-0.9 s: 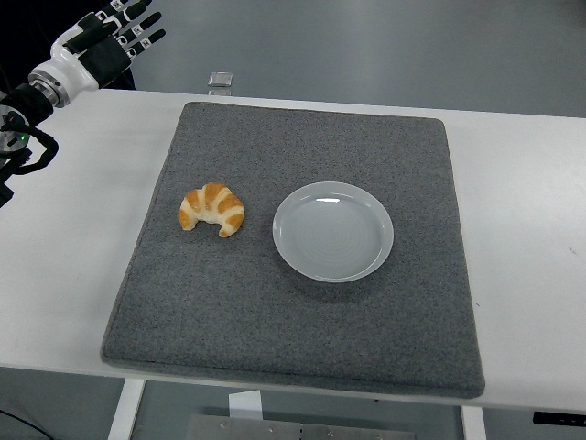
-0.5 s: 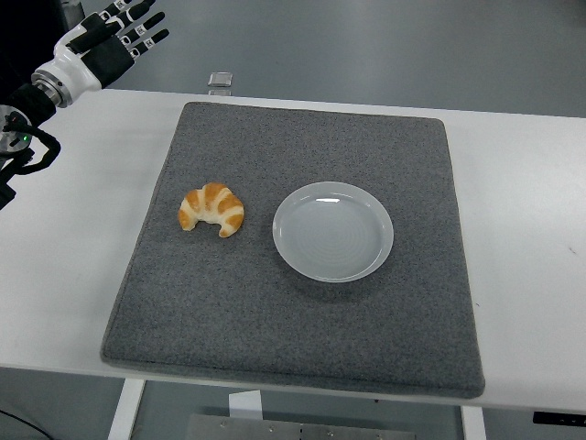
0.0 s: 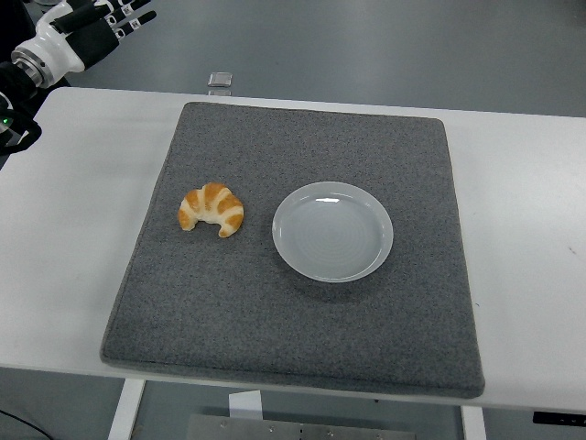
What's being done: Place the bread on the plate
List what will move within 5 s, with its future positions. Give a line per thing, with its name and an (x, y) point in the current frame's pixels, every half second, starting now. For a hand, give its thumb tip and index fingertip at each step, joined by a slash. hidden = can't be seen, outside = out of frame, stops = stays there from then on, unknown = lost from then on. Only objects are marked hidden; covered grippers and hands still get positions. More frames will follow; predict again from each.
golden croissant: (212, 208) (212, 208) (212, 208) (212, 208) (212, 208) (212, 208) (212, 208) (212, 208) (213, 207) (211, 198) (203, 145)
white and black robot hand: (134, 0)/(124, 0) (108, 0)/(101, 0) (119, 22)/(115, 0) (126, 75)/(144, 5) (146, 122)/(180, 42) (173, 168)/(212, 94) (206, 217)/(249, 154) (208, 227)/(251, 167) (212, 229)/(247, 183) (212, 215)/(238, 186) (207, 162)/(229, 133)

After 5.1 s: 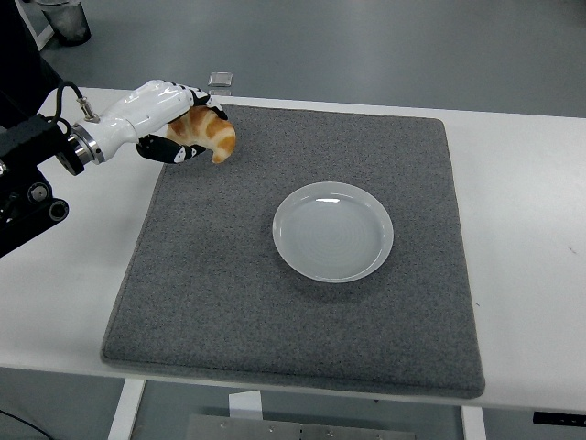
golden croissant: (201, 131) (186, 57) (255, 40) (300, 95) (312, 153) (324, 199) (327, 214) (328, 221) stops
white and black robot hand: (206, 148)/(228, 119) (189, 79)/(215, 45) (255, 63)/(287, 27) (297, 114)/(332, 85) (309, 170)/(343, 147) (321, 214)/(352, 193) (324, 229)/(354, 208) (317, 242)/(368, 194) (327, 233)/(375, 168) (301, 163)/(330, 90) (237, 65)/(237, 8)

